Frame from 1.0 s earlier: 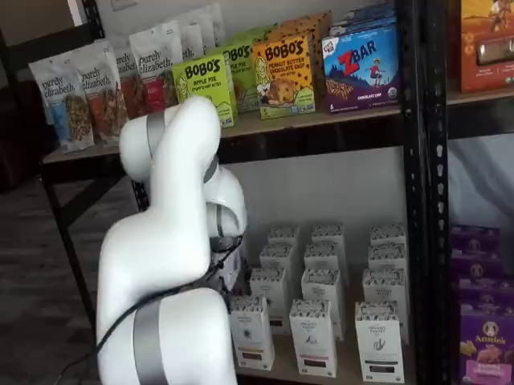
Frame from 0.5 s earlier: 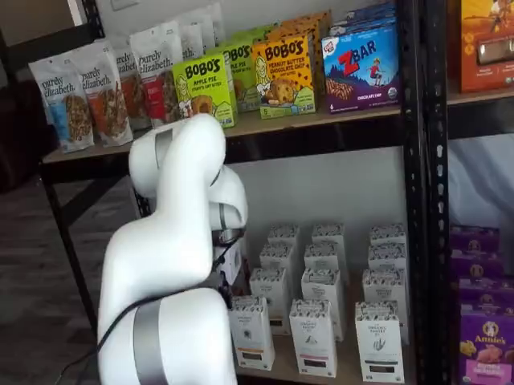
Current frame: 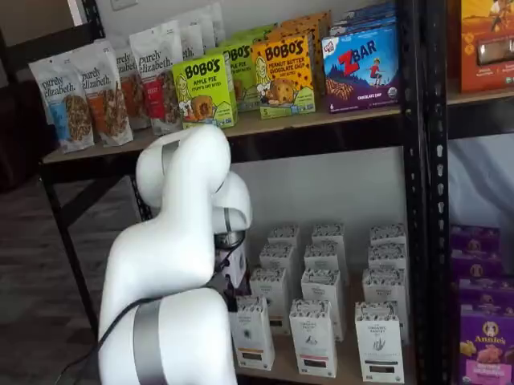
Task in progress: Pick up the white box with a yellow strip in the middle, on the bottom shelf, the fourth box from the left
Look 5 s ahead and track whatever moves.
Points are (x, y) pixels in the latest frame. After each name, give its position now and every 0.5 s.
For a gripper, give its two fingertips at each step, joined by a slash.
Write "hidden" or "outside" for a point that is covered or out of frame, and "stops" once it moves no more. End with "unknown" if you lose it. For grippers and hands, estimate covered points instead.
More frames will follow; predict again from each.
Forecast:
white box with yellow strip: (252, 333) (252, 333) (252, 333) (252, 333) (252, 333) (252, 333) (252, 335) (248, 338) (241, 341) (235, 344) (228, 347)
robot gripper: (234, 312)/(243, 294) (235, 318)/(245, 300) (239, 322)/(247, 305) (242, 326)/(251, 309) (244, 328)/(251, 313) (246, 327)/(251, 316) (245, 328)/(251, 317) (240, 330)/(247, 319) (233, 332)/(240, 321) (226, 335)/(234, 323) (219, 338)/(227, 326)

